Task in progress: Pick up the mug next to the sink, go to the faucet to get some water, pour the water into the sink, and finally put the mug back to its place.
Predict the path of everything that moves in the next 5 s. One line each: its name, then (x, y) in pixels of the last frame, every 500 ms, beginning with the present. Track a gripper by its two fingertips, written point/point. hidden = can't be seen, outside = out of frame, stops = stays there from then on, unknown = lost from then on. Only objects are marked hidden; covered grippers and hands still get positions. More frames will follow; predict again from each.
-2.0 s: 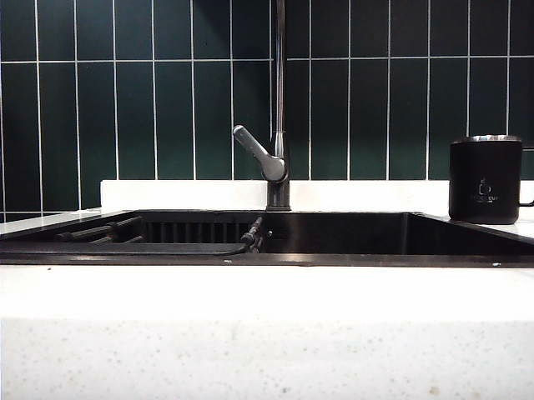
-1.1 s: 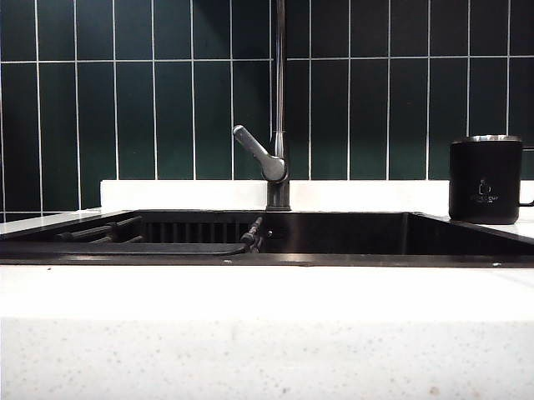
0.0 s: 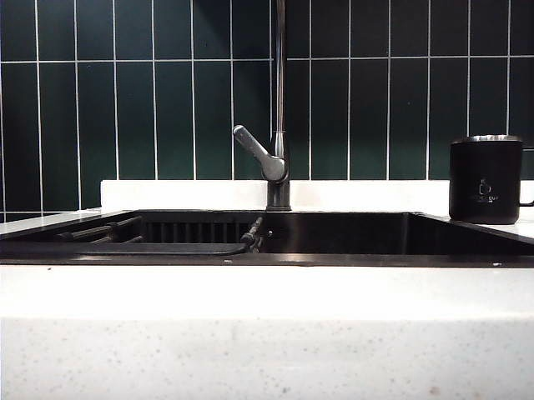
black mug with steel rim: (487, 179) (487, 179) (487, 179) (487, 179) (487, 179) (487, 179) (487, 179) (488, 179) (490, 178) (495, 174) (493, 154)

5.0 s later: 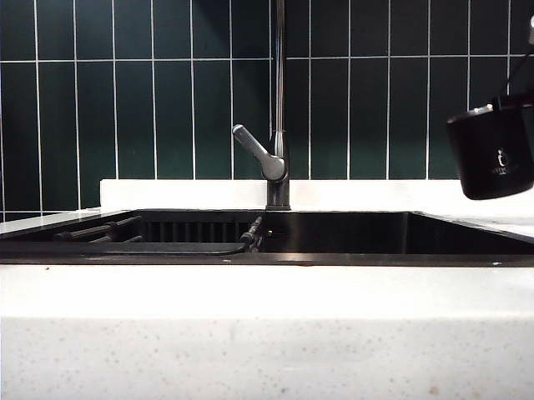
black mug with steel rim: (492, 152) (474, 121) (442, 84) (404, 49) (374, 62) (354, 59) (329, 61) (310, 60) (292, 61) (285, 58) (285, 51)
robot's left gripper: outside outside outside (114, 28)/(121, 24) (146, 64)/(156, 59) (180, 85)/(193, 81) (202, 113)/(214, 111) (218, 119)/(228, 117) (230, 140)/(239, 138) (242, 127)/(250, 126) (247, 131)/(253, 129)
robot's right gripper: outside (521, 88)/(529, 88) (486, 62)/(493, 61) (439, 27)/(445, 27) (412, 44)/(418, 45) (386, 44)/(392, 45) (364, 56)/(369, 57) (327, 56)/(332, 57) (320, 53)/(324, 55) (319, 54)/(323, 55) (319, 48)/(323, 49)

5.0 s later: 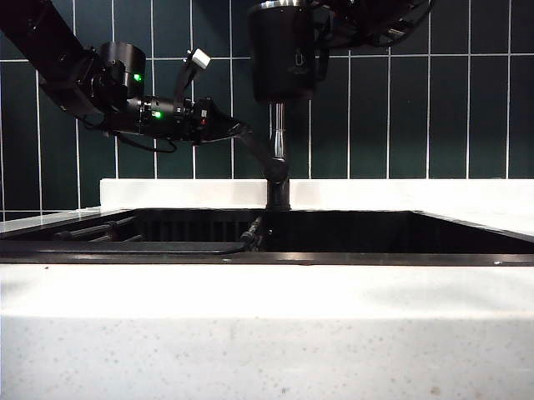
black mug with steel rim: (285, 51) (285, 55) (284, 57) (284, 59) (284, 62) (289, 68) (295, 74) (307, 88) (319, 96) (340, 94) (364, 115)
robot's left gripper: (247, 131)/(253, 128) (254, 134)/(259, 130) (255, 134)/(260, 130) (253, 136)/(260, 133) (250, 138)/(258, 135) (244, 143)/(256, 143) (194, 154)/(211, 156) (197, 109)/(214, 111) (196, 97)/(212, 96) (174, 107)/(193, 106) (151, 66)/(171, 63)
robot's right gripper: (319, 48)/(323, 49) (319, 51)/(323, 52) (318, 53)/(322, 54) (318, 54)/(322, 56) (317, 57)/(320, 58) (317, 58)/(321, 59) (317, 60)/(321, 61) (336, 74)/(340, 75) (348, 81)/(352, 81) (362, 73)/(366, 73) (381, 87)/(385, 86)

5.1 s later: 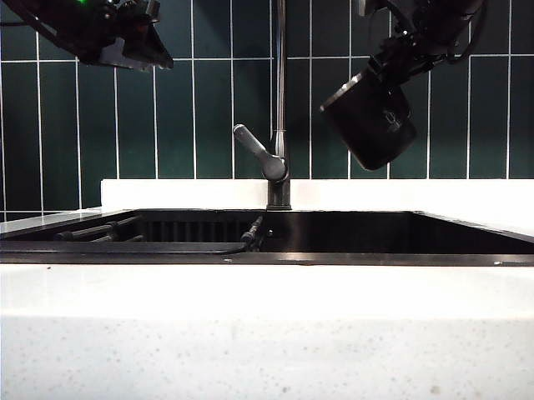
black mug with steel rim: (369, 119) (386, 133) (396, 136) (401, 125) (385, 100) (371, 88) (360, 87) (386, 91) (425, 96) (444, 96) (464, 124)
robot's left gripper: (151, 66)/(171, 63) (159, 69)/(179, 65) (159, 69)/(179, 65) (159, 69)/(179, 65) (159, 70)/(179, 65) (159, 71)/(179, 66) (158, 75)/(178, 70) (158, 77)/(178, 72) stops
robot's right gripper: (384, 89)/(387, 87) (394, 100)/(396, 98) (395, 102)/(396, 99) (383, 88)/(383, 86) (370, 64)/(370, 61) (344, 48)/(343, 44) (335, 46)/(335, 43) (365, 49)/(366, 47) (445, 53)/(447, 51) (478, 66)/(481, 65) (524, 122)/(528, 122)

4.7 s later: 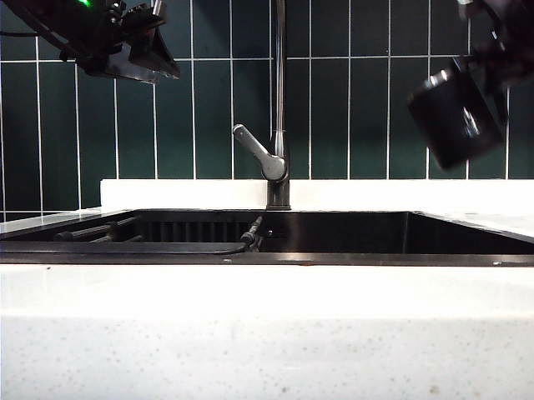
black mug with steel rim: (456, 118) (469, 128) (475, 144) (473, 167) (483, 175) (489, 178) stops
robot's left gripper: (158, 78)/(178, 72) (158, 80)/(178, 75) (168, 78)/(187, 72) (170, 67)/(187, 63) (169, 93)/(182, 90) (170, 91)/(183, 88) (166, 78)/(180, 74) (145, 49)/(159, 43) (116, 49)/(131, 43) (101, 40)/(113, 35) (71, 29)/(79, 24)
robot's right gripper: (492, 95)/(495, 94) (530, 123)/(532, 122) (521, 128)/(524, 128) (518, 155)/(521, 155) (532, 156)/outside outside outside outside outside outside outside

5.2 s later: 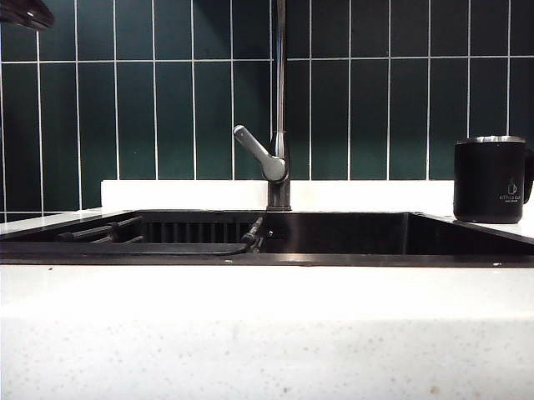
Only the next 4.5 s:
robot's left gripper: (45, 18)/(50, 15) outside outside outside outside outside outside outside outside outside

